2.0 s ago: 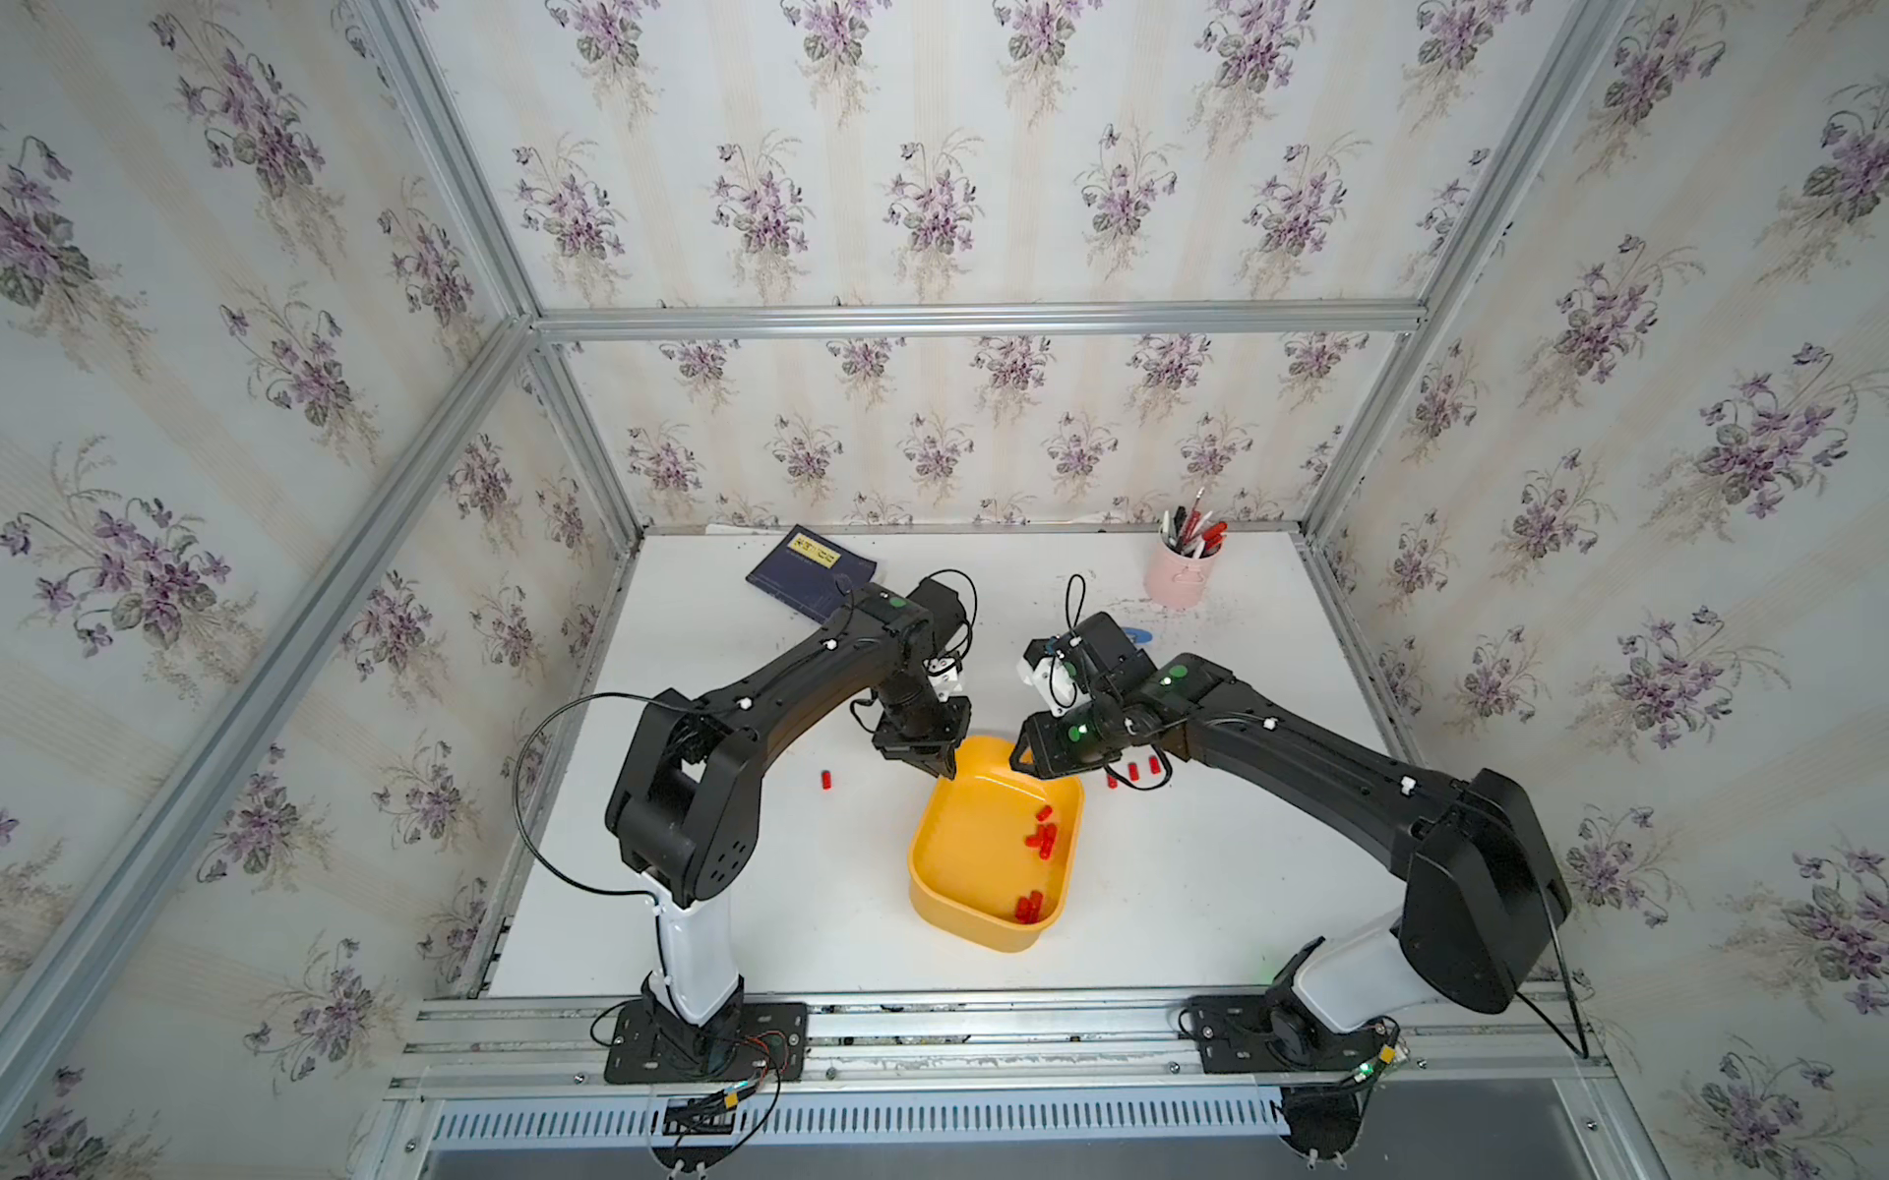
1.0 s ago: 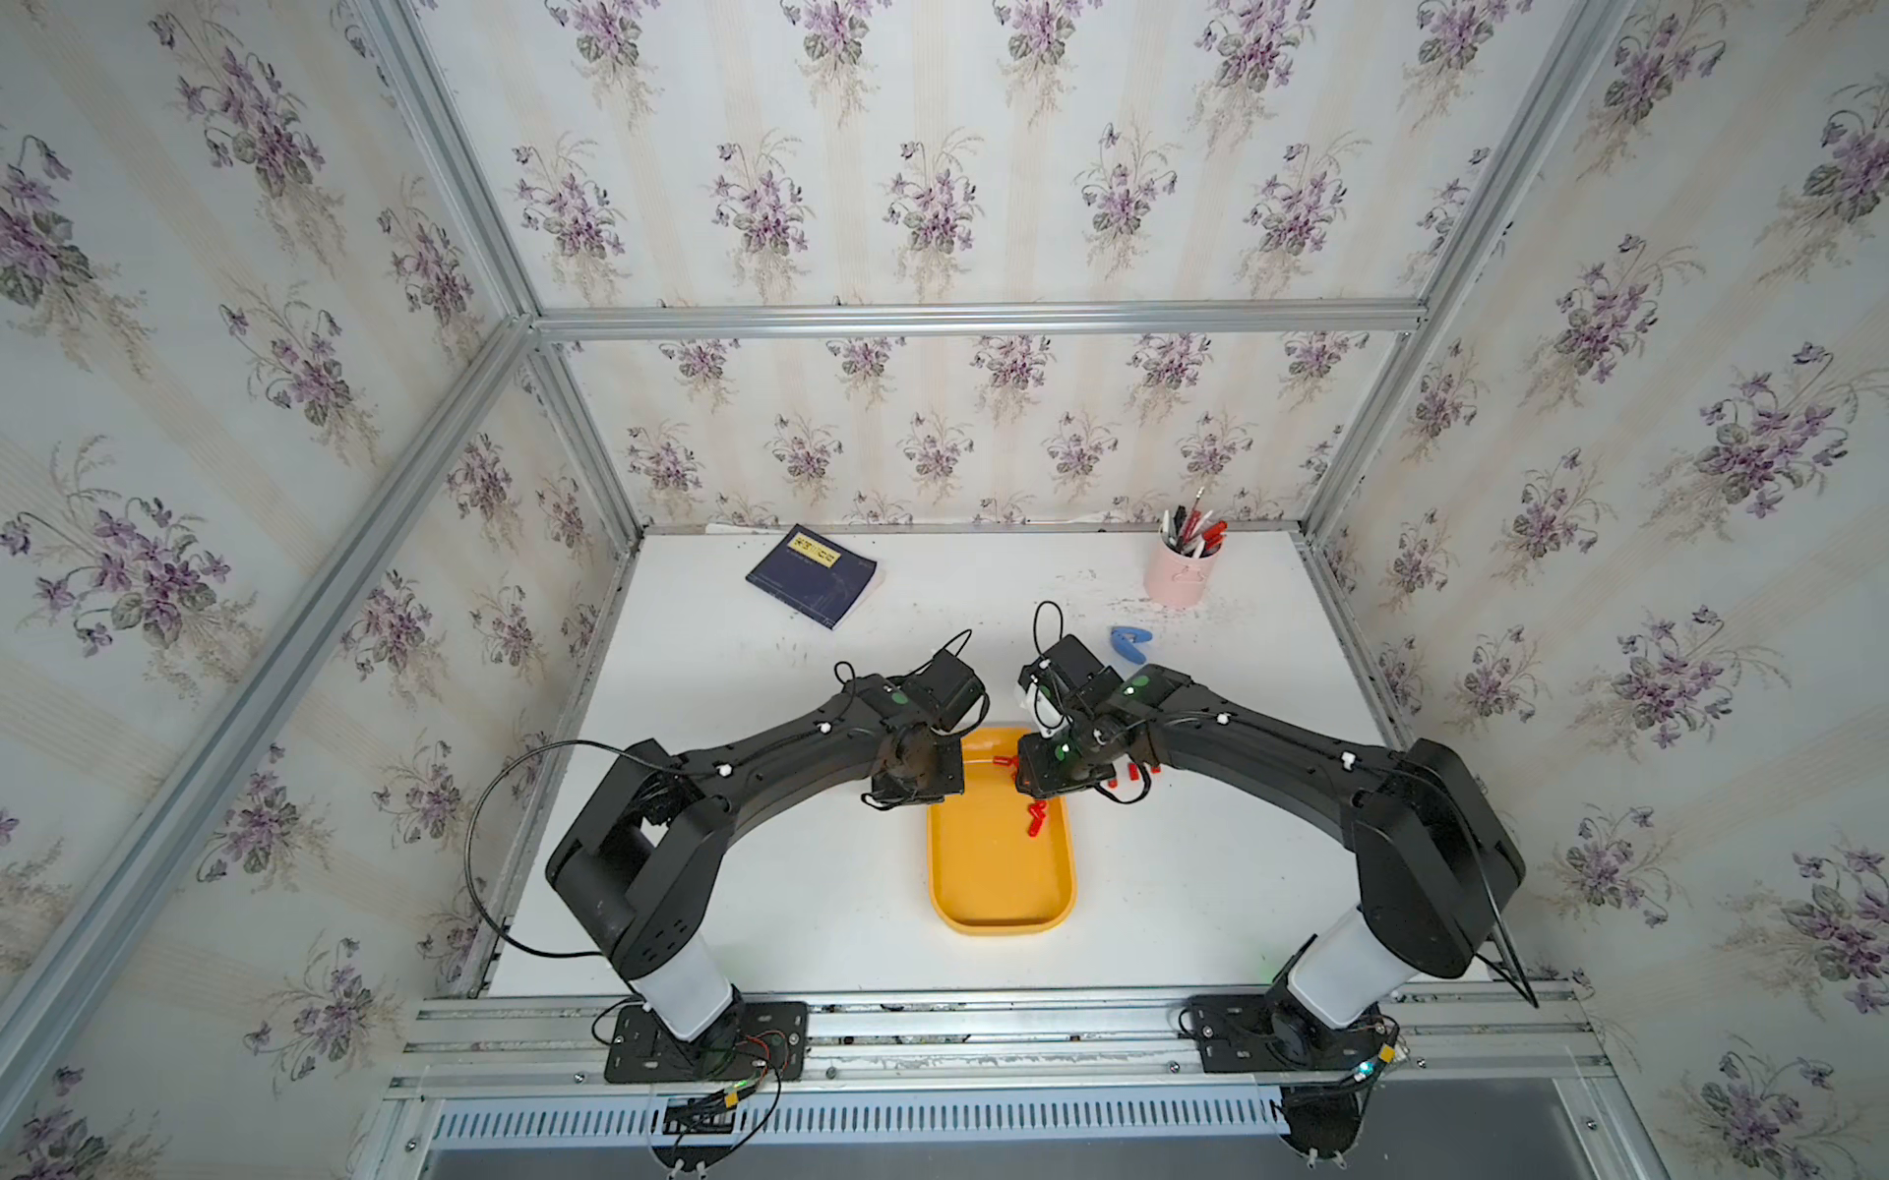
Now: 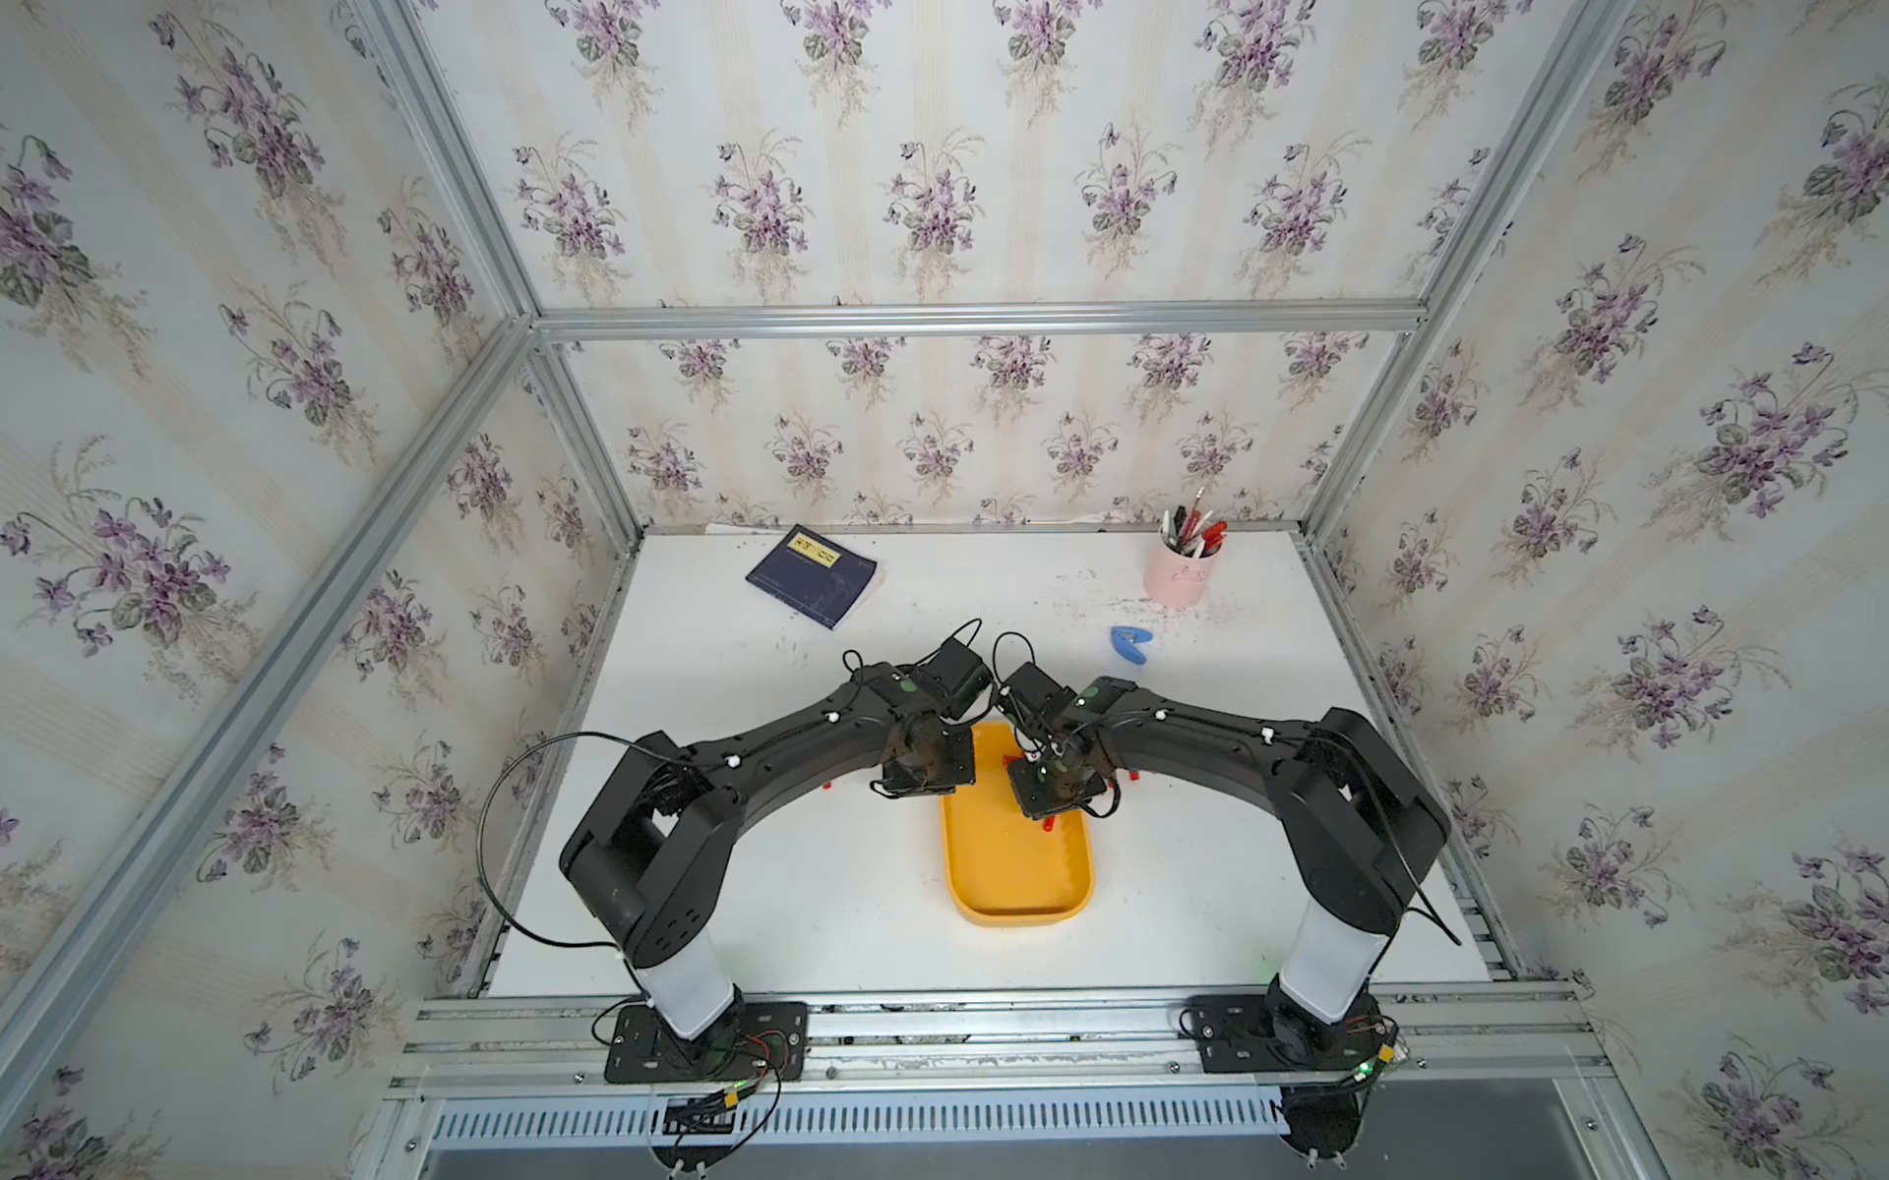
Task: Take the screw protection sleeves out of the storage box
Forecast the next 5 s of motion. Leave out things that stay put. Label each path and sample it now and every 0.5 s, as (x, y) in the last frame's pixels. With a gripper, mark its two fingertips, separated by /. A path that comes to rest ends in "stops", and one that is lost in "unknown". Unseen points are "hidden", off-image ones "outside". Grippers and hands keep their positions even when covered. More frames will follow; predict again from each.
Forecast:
red screw sleeve: hidden hidden hidden (1036, 805) hidden hidden hidden hidden (1095, 779) hidden hidden
robot's right gripper: (1030, 807)/(1050, 801) (1037, 805)/(1056, 798) (1045, 806)/(1055, 802) (1036, 799)/(1043, 797) (1061, 744)/(1069, 743) (1079, 768)/(1087, 768) (1092, 771)/(1100, 770) (1090, 772)/(1104, 771) (1073, 737)/(1090, 736) (1019, 812)/(1038, 810) (1031, 838)/(1050, 835)

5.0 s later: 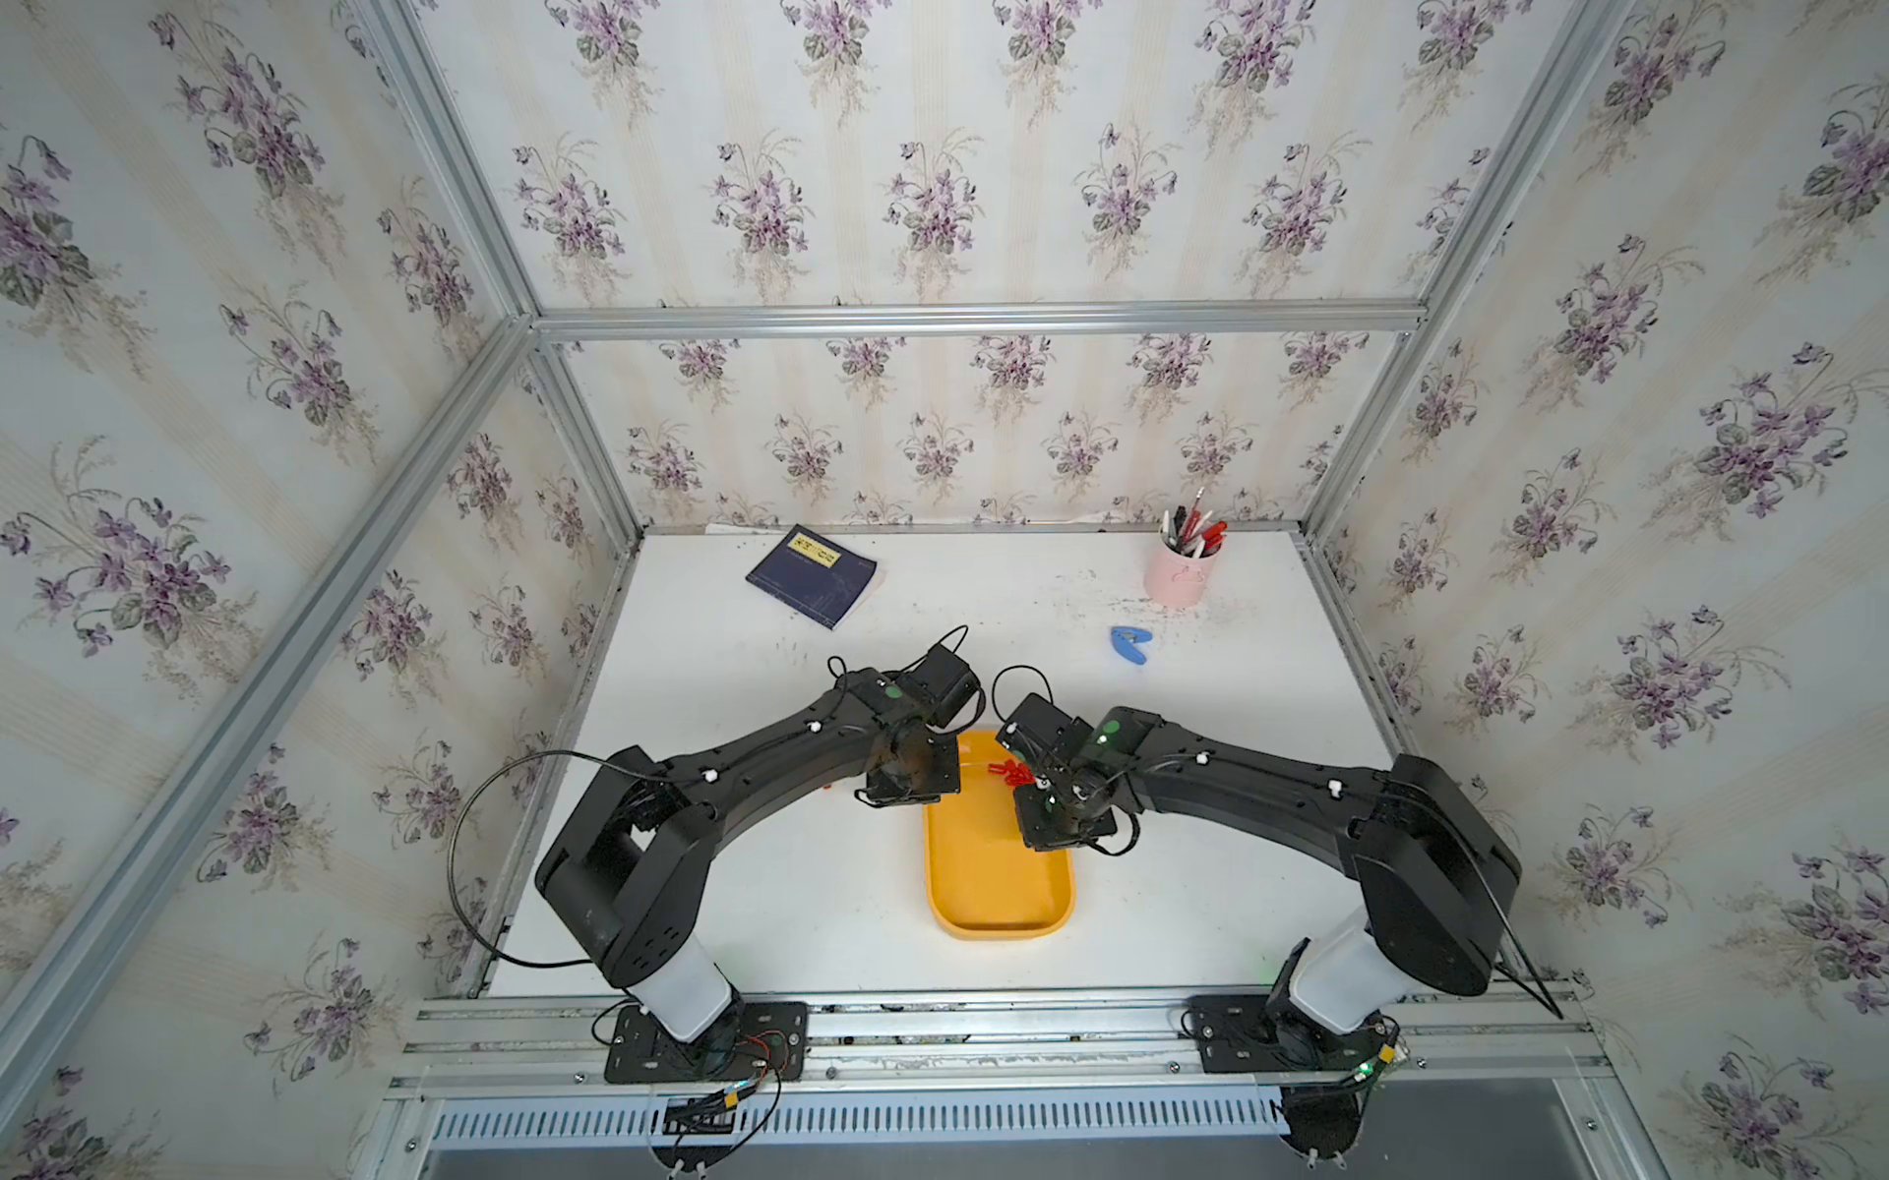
robot's right gripper: (1031, 838)/(1050, 835) (1030, 839)/(1048, 836) (1033, 835)/(1051, 832) (1038, 826)/(1048, 825) (1024, 802)/(1032, 800) (1062, 753)/(1071, 752) (1073, 773)/(1081, 772) (1073, 778)/(1081, 777) (1071, 777)/(1085, 774) (1071, 766)/(1088, 763) (1063, 751)/(1081, 748)

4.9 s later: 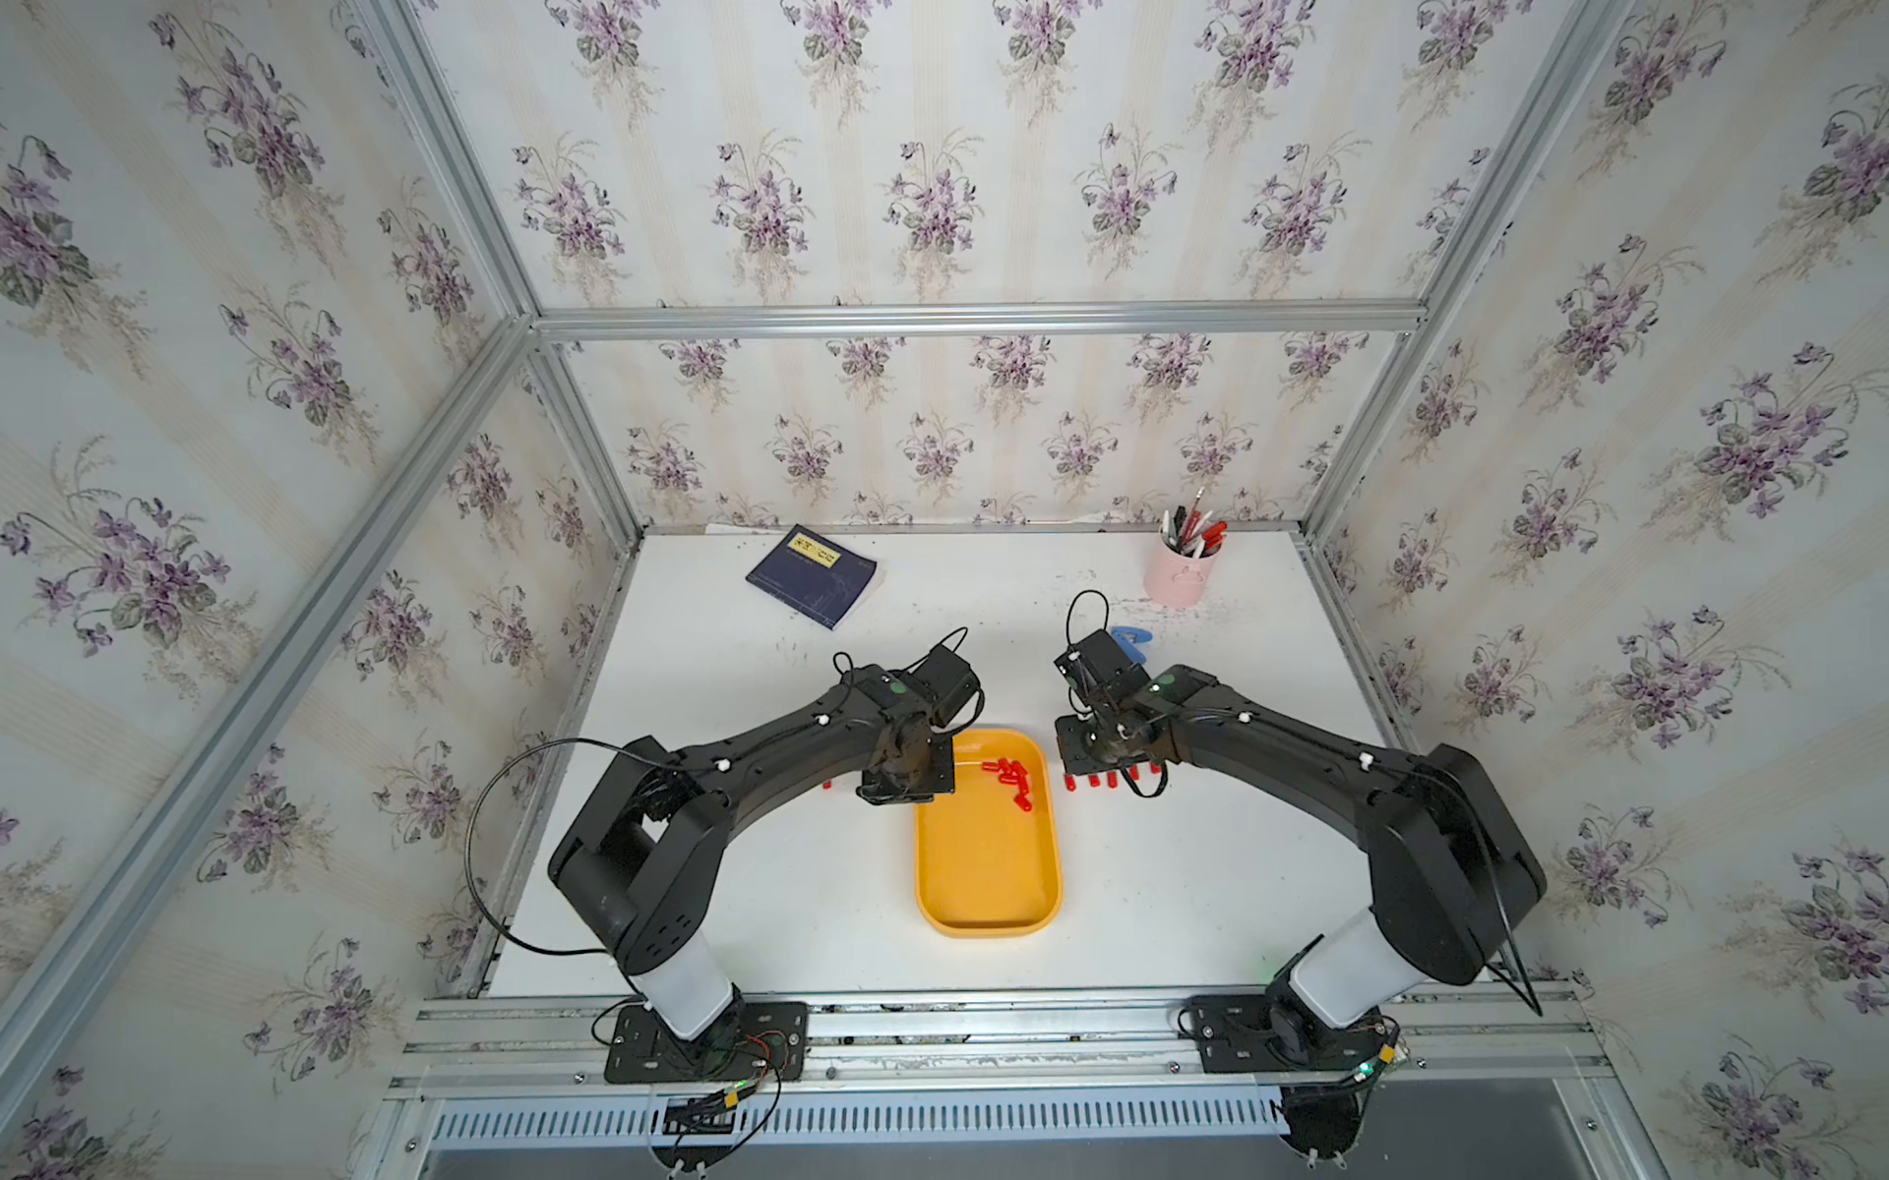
robot's right gripper: (1070, 752)/(1087, 749) (1003, 784)/(1022, 781) (1005, 799)/(1025, 794) (1015, 803)/(1035, 796) stops

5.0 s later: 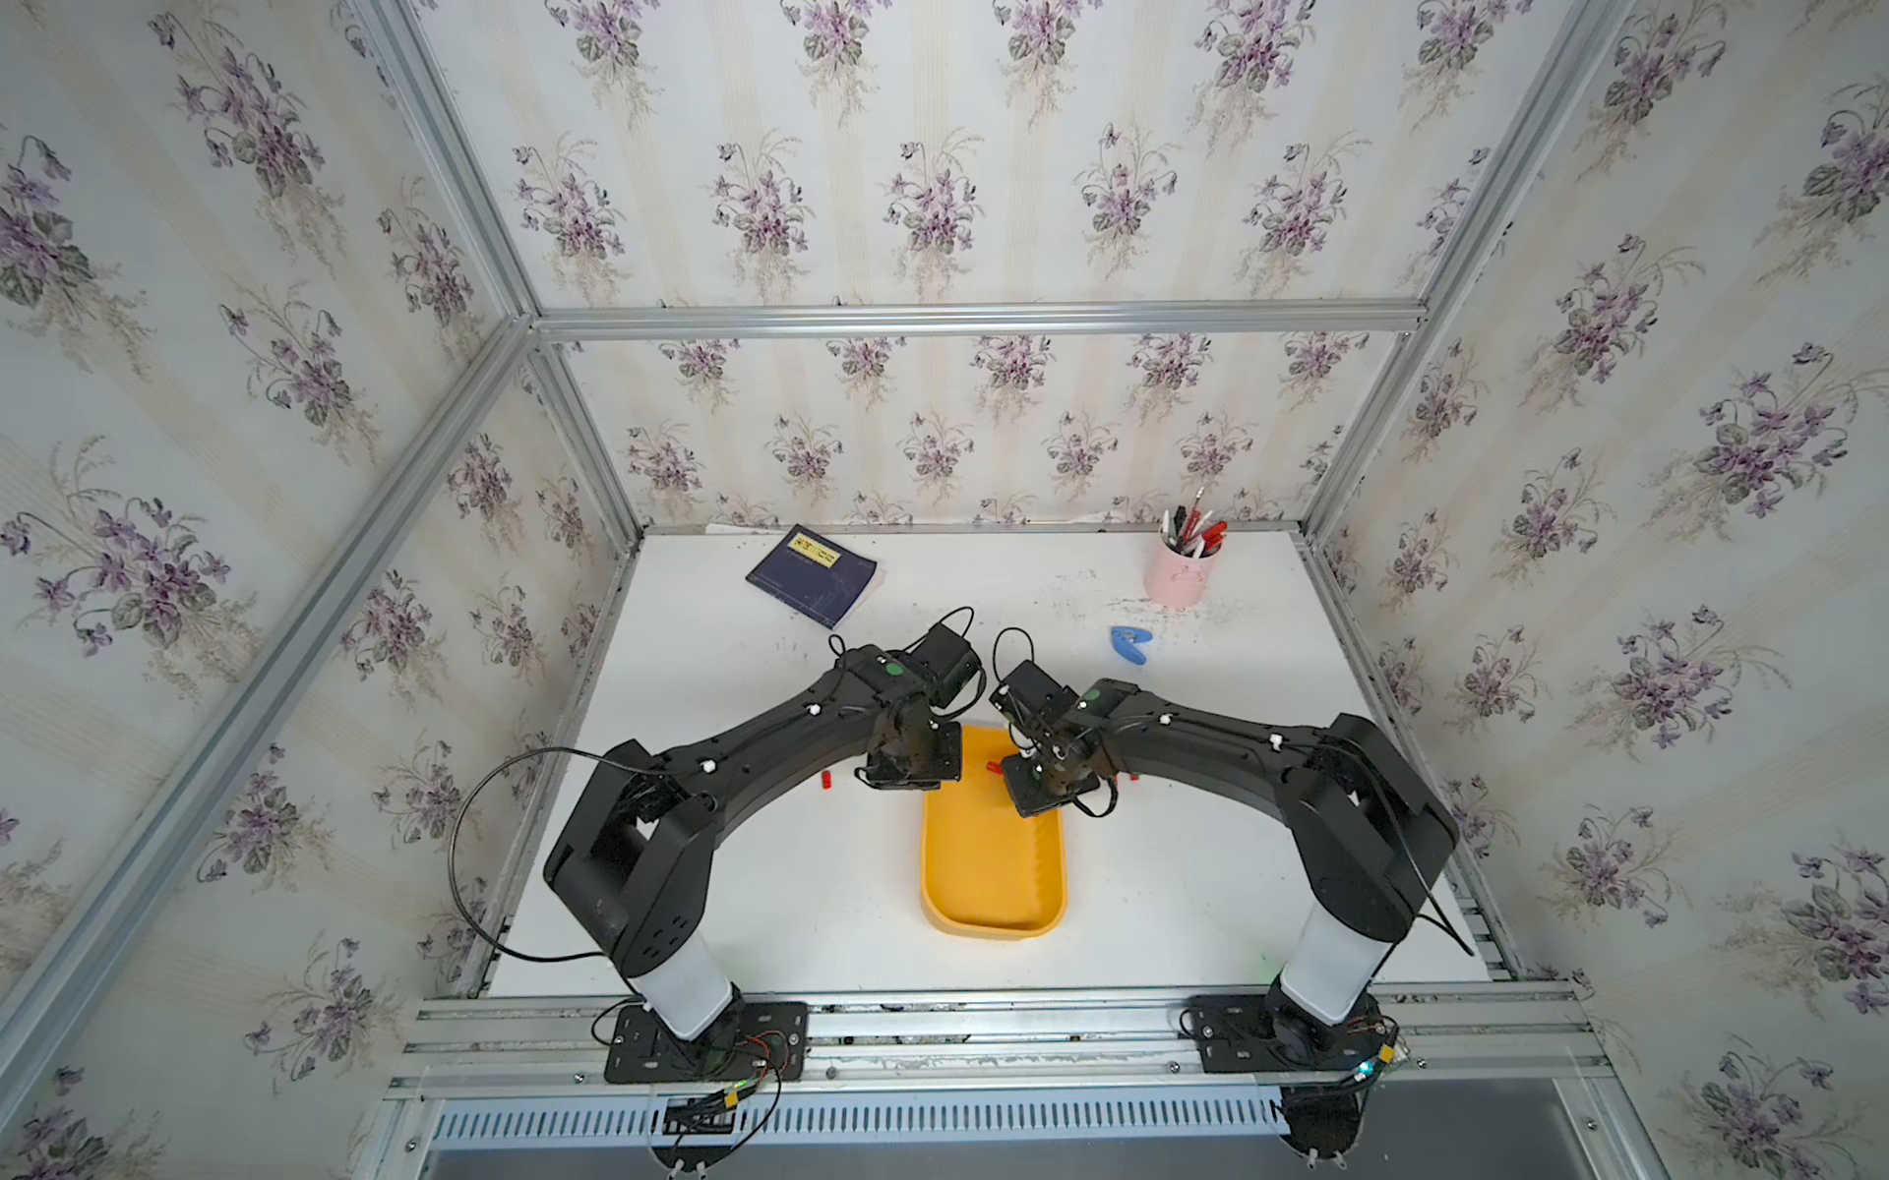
robot's right gripper: (1026, 798)/(1032, 796) (1012, 771)/(1017, 770) (1051, 750)/(1056, 750) (1052, 776)/(1056, 776) (1049, 778)/(1054, 777) (1048, 776)/(1054, 775) (1044, 766)/(1059, 764) (1043, 741)/(1058, 739) (995, 781)/(1010, 777) (1018, 781)/(1042, 778) (1027, 822)/(1049, 819)

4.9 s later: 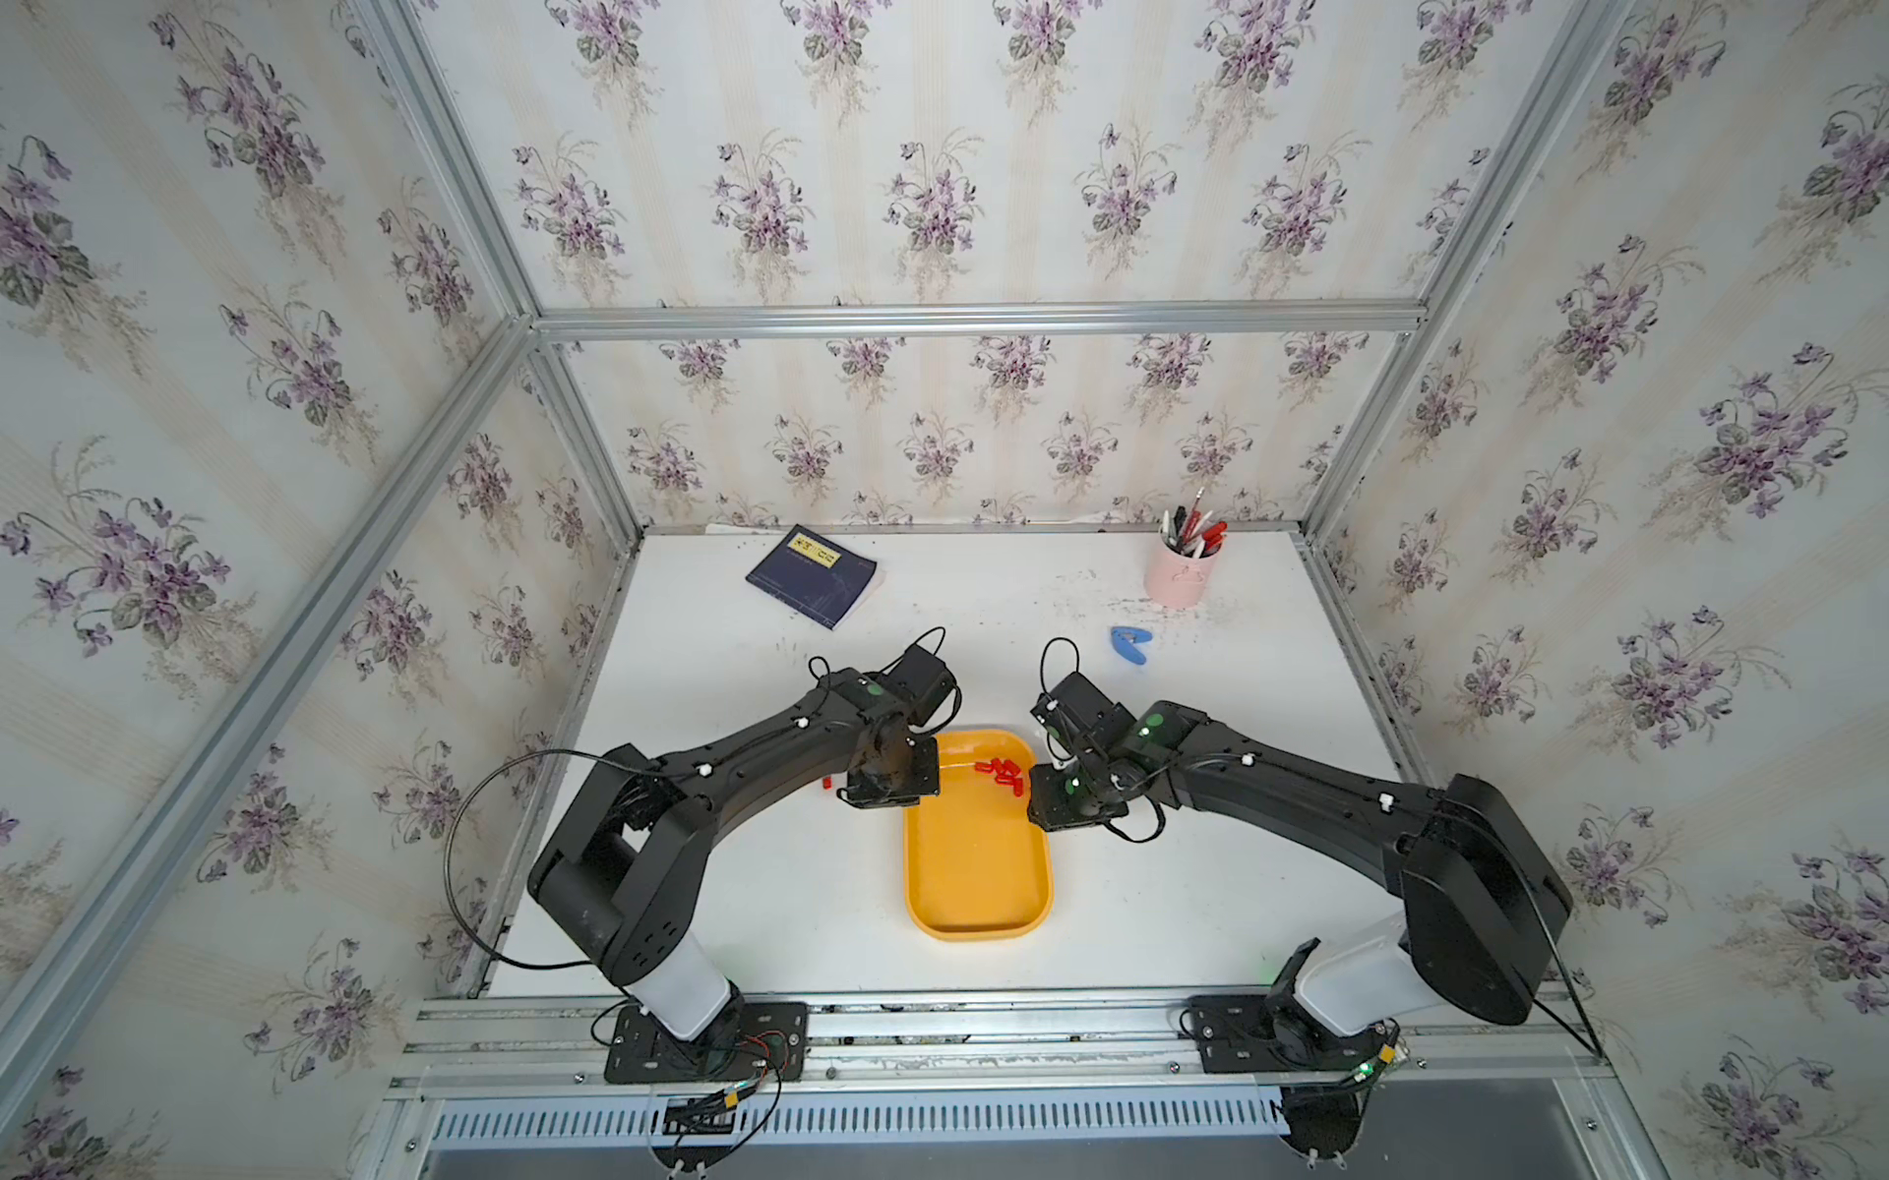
red screw sleeve: (983, 767) (971, 784) (960, 801) (945, 823) (929, 845) (923, 849) (921, 853) (922, 853) (922, 854) (911, 857) (935, 853)
red screw sleeve: (1015, 788) (1008, 797) (1001, 807) (994, 816) (997, 809) (1005, 807) (1008, 823) stops
robot's left gripper: (908, 798)/(912, 798) (908, 800)/(912, 799) (897, 773)/(940, 767) (938, 795)/(965, 797) (937, 804)/(961, 807) (944, 813)/(979, 813) (942, 802)/(977, 802) (922, 809)/(950, 815) (900, 762)/(945, 763) (916, 754)/(963, 755) (923, 781)/(967, 786)

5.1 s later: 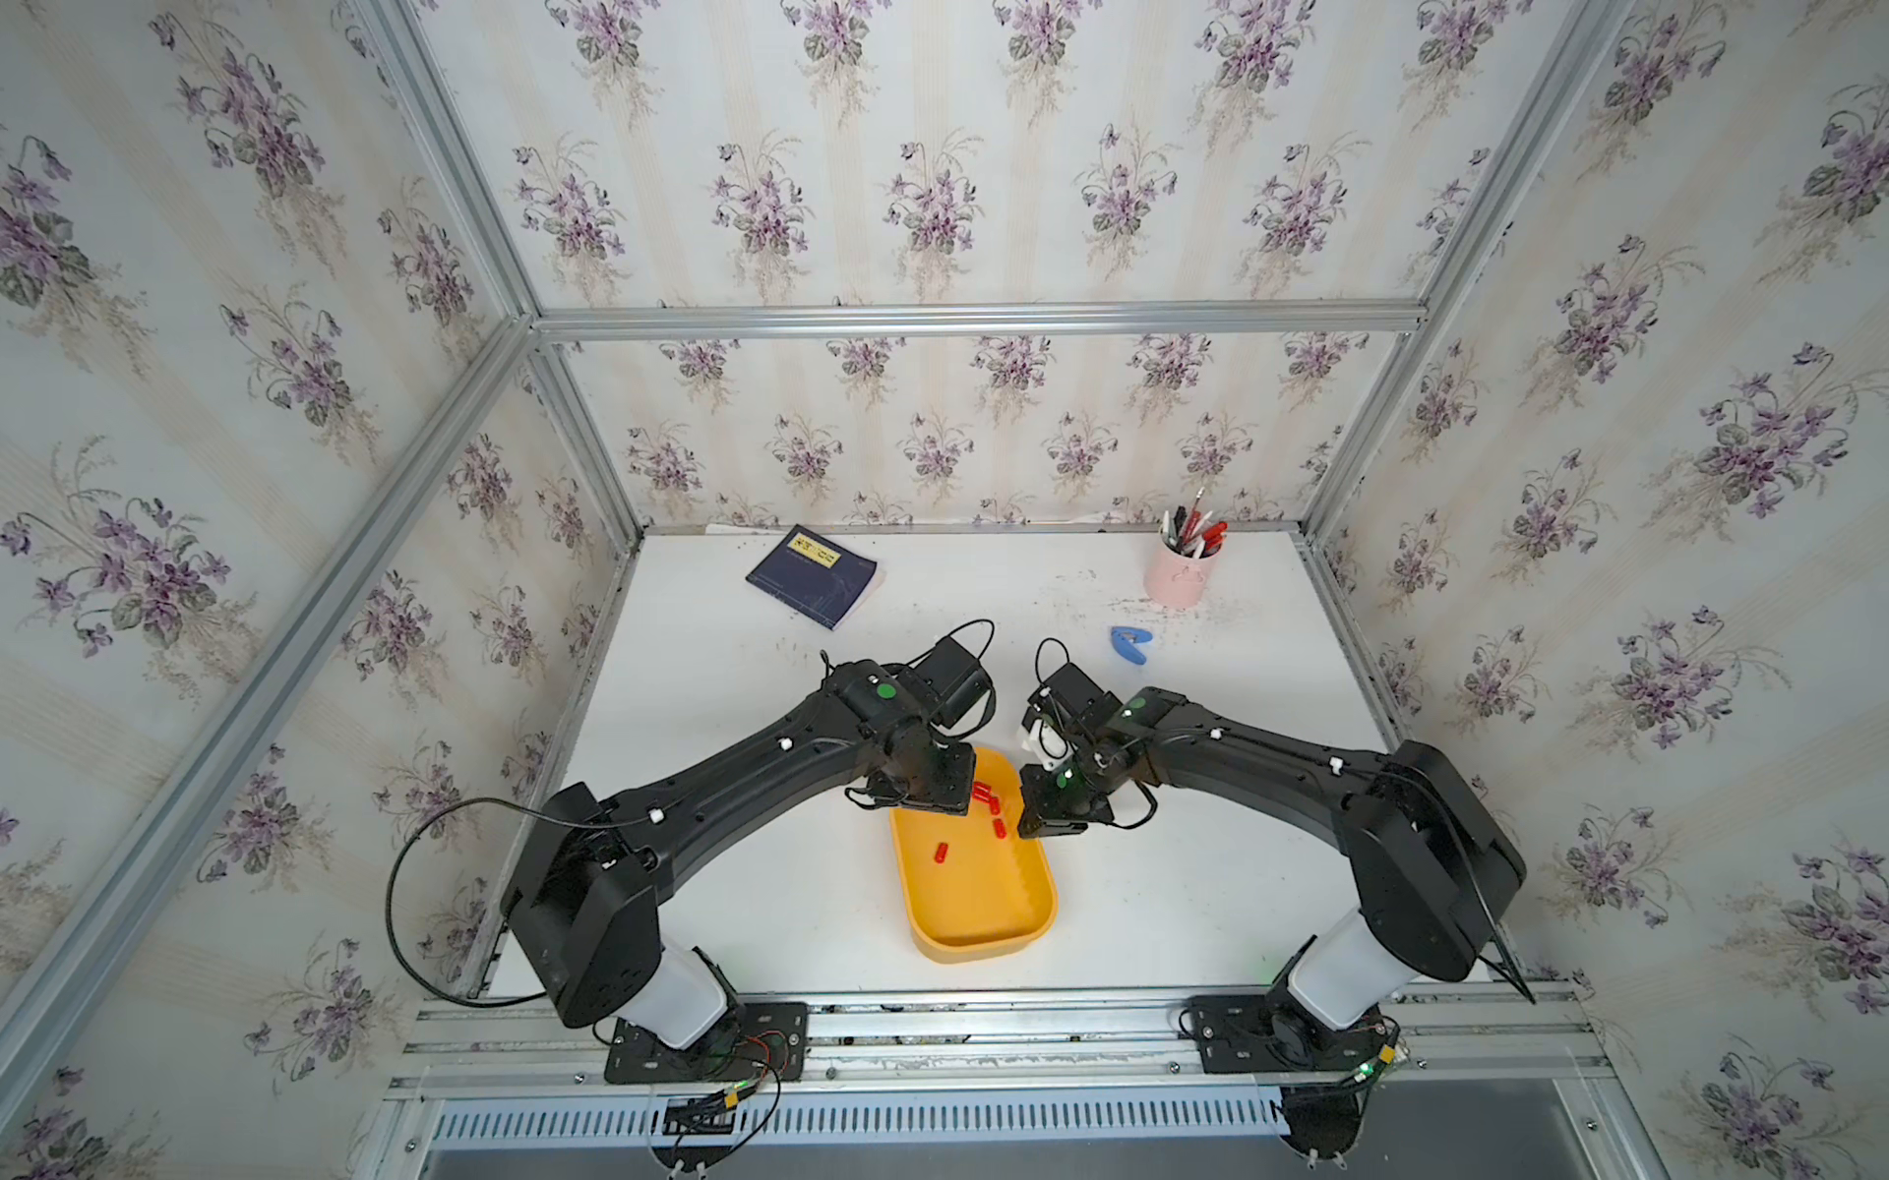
red screw sleeve: (941, 853) hidden hidden hidden hidden hidden hidden hidden hidden hidden (853, 776)
red screw sleeve: (1001, 829) (1012, 858) stops
robot's left gripper: (920, 796)/(965, 801) (931, 843)/(971, 852) (943, 830)/(986, 833) (969, 841)/(1010, 836) (977, 827)/(1009, 818) (996, 817)/(1019, 808) (1009, 813)/(1015, 811) (1008, 818)/(1012, 817) (972, 803)/(976, 802) (862, 757)/(869, 756) (849, 771)/(854, 771)

